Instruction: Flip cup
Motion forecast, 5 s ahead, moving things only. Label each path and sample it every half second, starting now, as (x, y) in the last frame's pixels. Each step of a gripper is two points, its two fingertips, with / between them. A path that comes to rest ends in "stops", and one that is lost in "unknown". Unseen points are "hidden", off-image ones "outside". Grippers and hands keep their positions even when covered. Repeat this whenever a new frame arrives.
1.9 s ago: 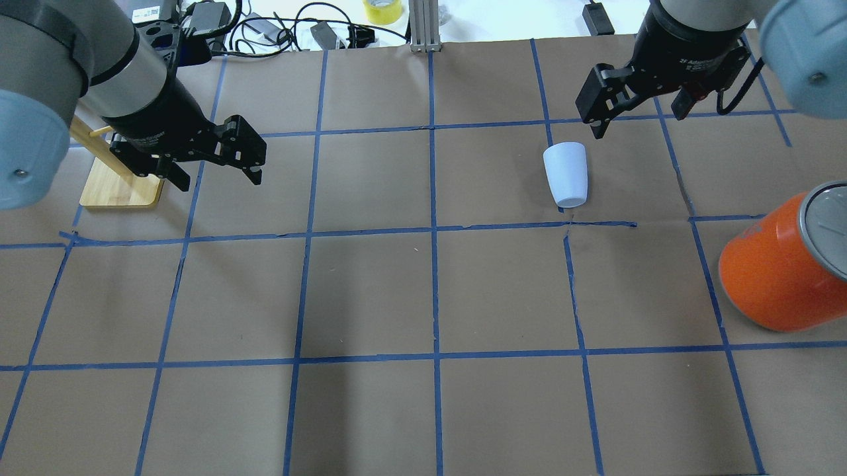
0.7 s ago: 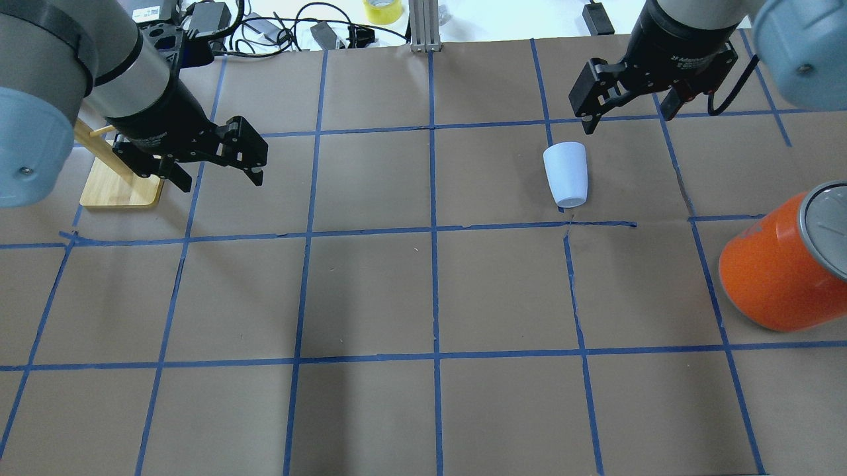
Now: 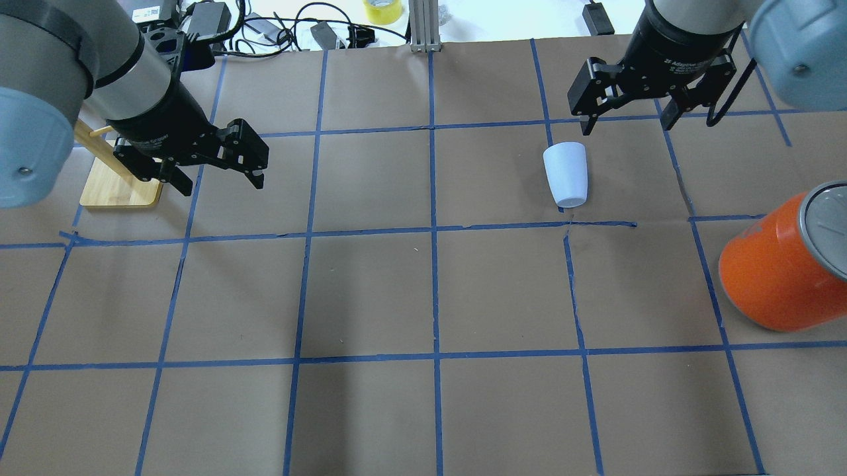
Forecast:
pale blue cup: (566, 175) (566, 175) (566, 175) (566, 175) (566, 175) (566, 175) (561, 177) (507, 181) (451, 185) (433, 196) (416, 208)
robot's right gripper: (589, 130)/(661, 128) (573, 113)/(633, 112) (552, 131)/(603, 129) (546, 153)/(593, 152) (543, 166)/(588, 165) (543, 173)/(583, 171) (553, 177)/(566, 176) (513, 170)/(525, 167) (443, 188)/(451, 178) (413, 209)/(416, 197) (401, 224)/(403, 211)

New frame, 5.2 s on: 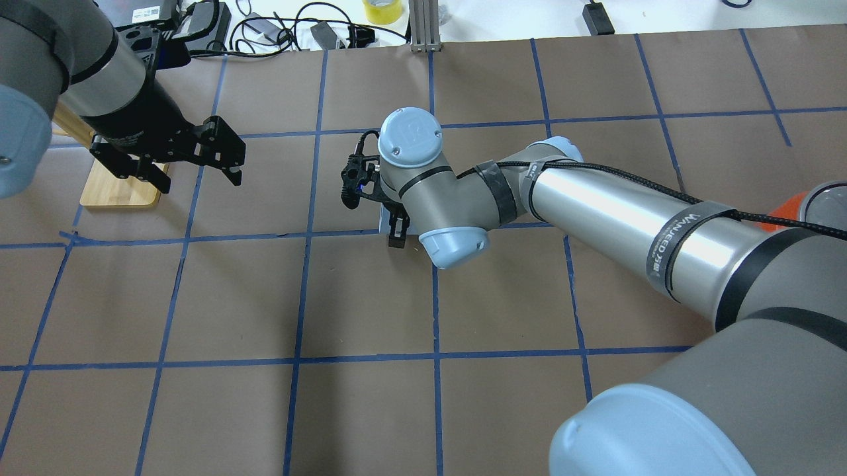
robot's left gripper: (172, 188)/(237, 180) (172, 192)/(236, 183) (170, 191)/(235, 183) (169, 190)/(233, 182) (176, 188)/(239, 180) (208, 187)/(266, 175) (241, 183)/(296, 170) (288, 186)/(338, 173) (329, 200)/(372, 187) (354, 209)/(393, 197) (365, 211)/(403, 199)
robot's right gripper: (400, 225)/(402, 213) (400, 233)/(405, 204) (399, 233)/(406, 190) (411, 201)/(420, 159) (465, 154)/(483, 110) (503, 127)/(540, 85) (552, 117)/(610, 82) (583, 127)/(651, 108) (606, 120)/(680, 113) (621, 119)/(698, 116) (639, 117)/(717, 116)

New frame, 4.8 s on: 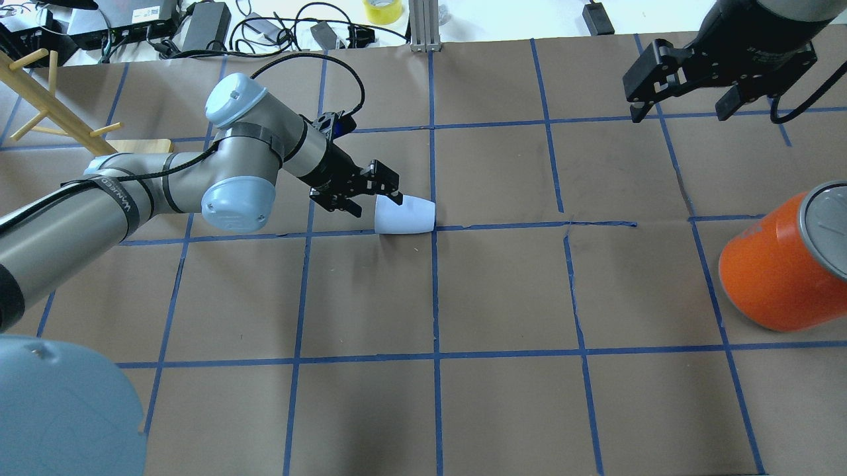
pale blue cup: (405, 214) (405, 214) (405, 213) (393, 195) (380, 177) (358, 158) (313, 134) (299, 126) (306, 132) (312, 140) (331, 161)
robot's left gripper: (361, 212)/(399, 200) (373, 211)/(410, 198) (390, 213)/(421, 202) (400, 212)/(416, 204) (403, 175)/(407, 172) (364, 137)/(366, 136) (315, 112)/(318, 111) (316, 112)/(318, 111) (321, 117)/(323, 117) (330, 128)/(333, 128) (340, 145)/(345, 144)

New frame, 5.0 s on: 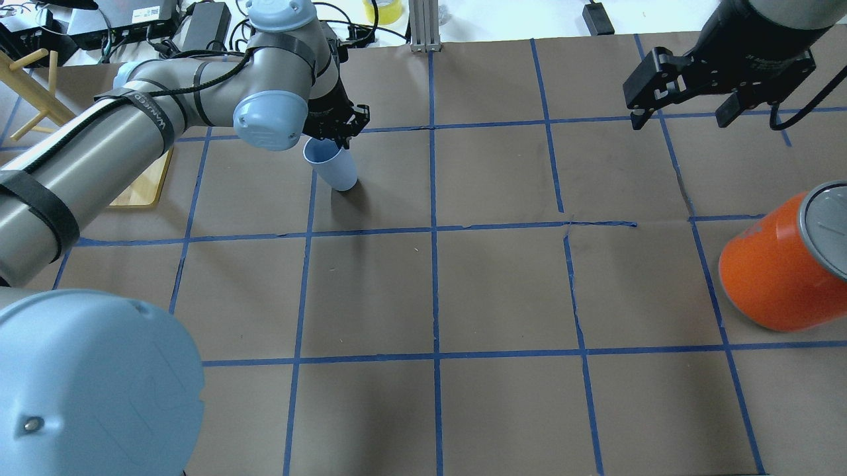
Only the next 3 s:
robot's left gripper: (340, 144)/(344, 144) (336, 146)/(359, 144) (323, 126)/(374, 121) (253, 93)/(311, 89) (210, 98)/(270, 93) (195, 103)/(258, 98) (172, 135)/(236, 131)

